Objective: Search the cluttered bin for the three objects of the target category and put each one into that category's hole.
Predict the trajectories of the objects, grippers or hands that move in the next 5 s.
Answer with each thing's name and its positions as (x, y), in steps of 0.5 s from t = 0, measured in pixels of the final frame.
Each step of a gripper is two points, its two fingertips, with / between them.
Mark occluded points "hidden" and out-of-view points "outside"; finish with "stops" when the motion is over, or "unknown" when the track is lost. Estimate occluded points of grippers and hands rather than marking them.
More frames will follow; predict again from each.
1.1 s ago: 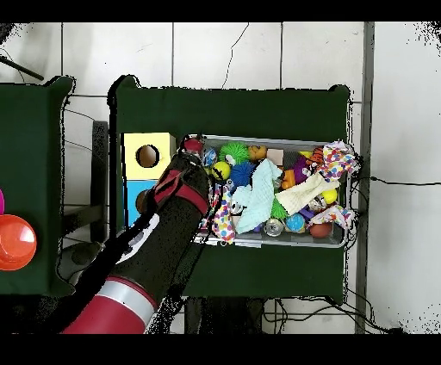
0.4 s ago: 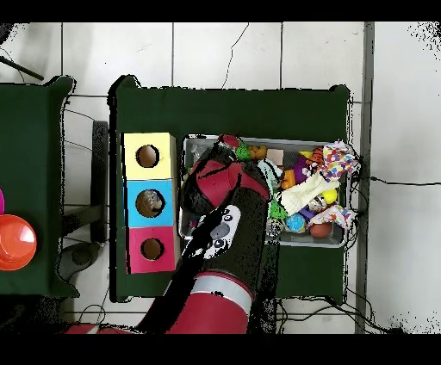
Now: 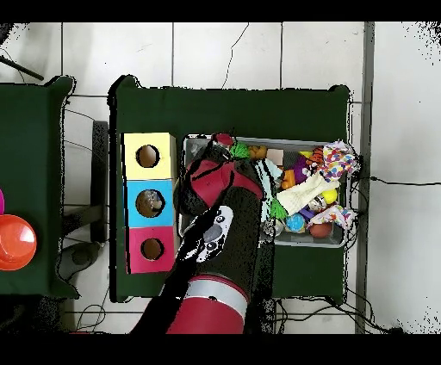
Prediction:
gripper: (225, 139)/(228, 128) (219, 139)/(222, 128) (212, 140)/(214, 129) (203, 147)/(204, 136) (201, 154)/(201, 143) (201, 157)/(202, 146) (201, 160)/(201, 149) (197, 160)/(198, 149) (196, 161)/(197, 150) (200, 157)/(202, 147) (202, 159)/(206, 150)

